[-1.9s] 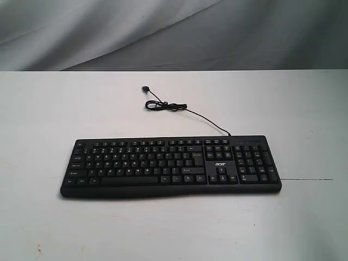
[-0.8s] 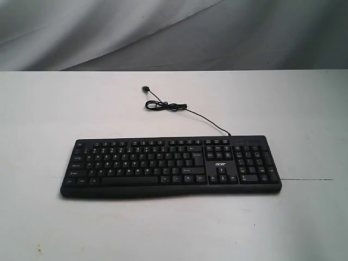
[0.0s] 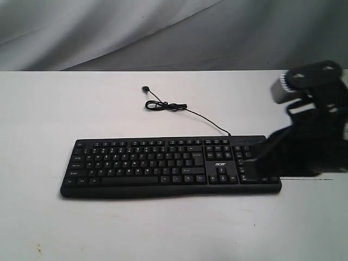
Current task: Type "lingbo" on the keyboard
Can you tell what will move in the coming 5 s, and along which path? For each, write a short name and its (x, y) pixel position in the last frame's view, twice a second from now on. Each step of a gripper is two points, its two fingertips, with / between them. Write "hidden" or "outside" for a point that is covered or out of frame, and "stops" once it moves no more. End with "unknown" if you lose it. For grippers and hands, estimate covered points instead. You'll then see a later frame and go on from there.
robot's right gripper: (254, 153)/(254, 153) (163, 125)/(163, 125) (151, 142)/(151, 142) (155, 151)/(155, 151) (157, 151)/(157, 151) (151, 155)/(151, 155) (156, 157)/(156, 157) (157, 159)/(157, 159) (157, 157)/(157, 157) (145, 145)/(145, 145) (147, 152)/(147, 152)

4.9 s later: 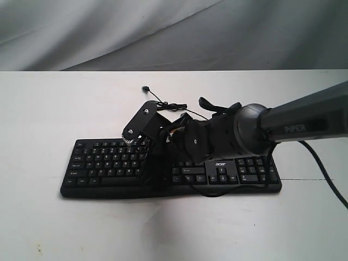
robot's right gripper: (147, 152)/(147, 152) (147, 154)/(147, 154) (143, 150)/(143, 150) (134, 161)/(134, 161) (133, 164)/(133, 164) (135, 168)/(135, 168) (135, 169)/(135, 169) (134, 167)/(134, 167) (121, 153)/(121, 153) (121, 159)/(121, 159) (122, 162)/(122, 162)

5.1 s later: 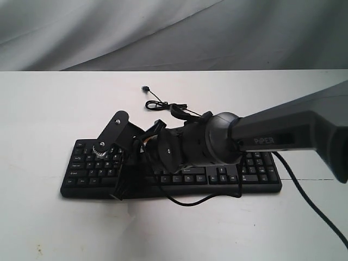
robot's right gripper: (122, 162)/(122, 162) (122, 162)/(122, 162) (121, 160)/(121, 160) (127, 164)/(127, 164) (122, 170)/(122, 170) (122, 170)/(122, 170) (124, 172)/(124, 172) (136, 150)/(136, 150) (157, 146)/(157, 146) (157, 149)/(157, 149) (156, 150)/(156, 150)

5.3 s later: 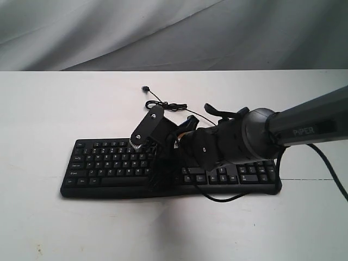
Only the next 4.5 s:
robot's right gripper: (155, 154)/(155, 154) (157, 127)/(157, 127) (241, 102)/(241, 102) (293, 97)/(293, 97) (335, 74)/(335, 74) outside outside outside outside outside

